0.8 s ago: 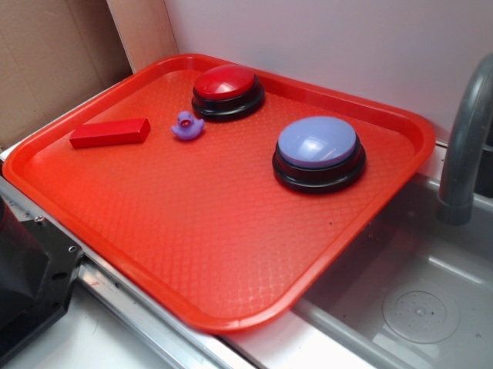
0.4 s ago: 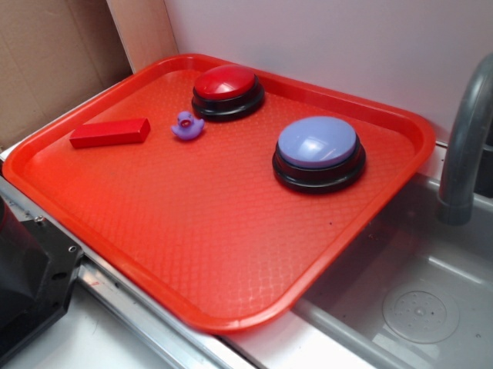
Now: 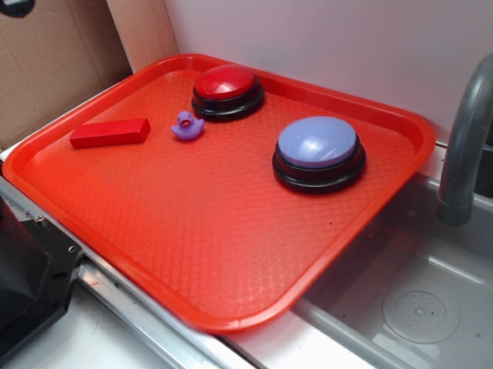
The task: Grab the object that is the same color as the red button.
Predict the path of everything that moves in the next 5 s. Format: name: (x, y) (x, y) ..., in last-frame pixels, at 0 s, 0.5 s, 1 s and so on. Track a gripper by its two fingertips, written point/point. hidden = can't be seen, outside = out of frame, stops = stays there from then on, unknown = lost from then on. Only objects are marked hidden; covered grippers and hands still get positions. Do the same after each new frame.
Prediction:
red rectangular block: (110, 133) (110, 133) (110, 133) (110, 133) (110, 133) (110, 133) (112, 131) (91, 111) (82, 93) (89, 76) (96, 58)
robot's right gripper: outside/(25, 18) (27, 53)/(37, 63) (78, 97)/(74, 117) (111, 110)/(105, 136) (114, 109)/(106, 138) (113, 104)/(105, 134) (124, 122)/(115, 149) (118, 136)/(113, 156) (81, 82)/(85, 102) (77, 72)/(95, 79) (98, 65)/(124, 71)

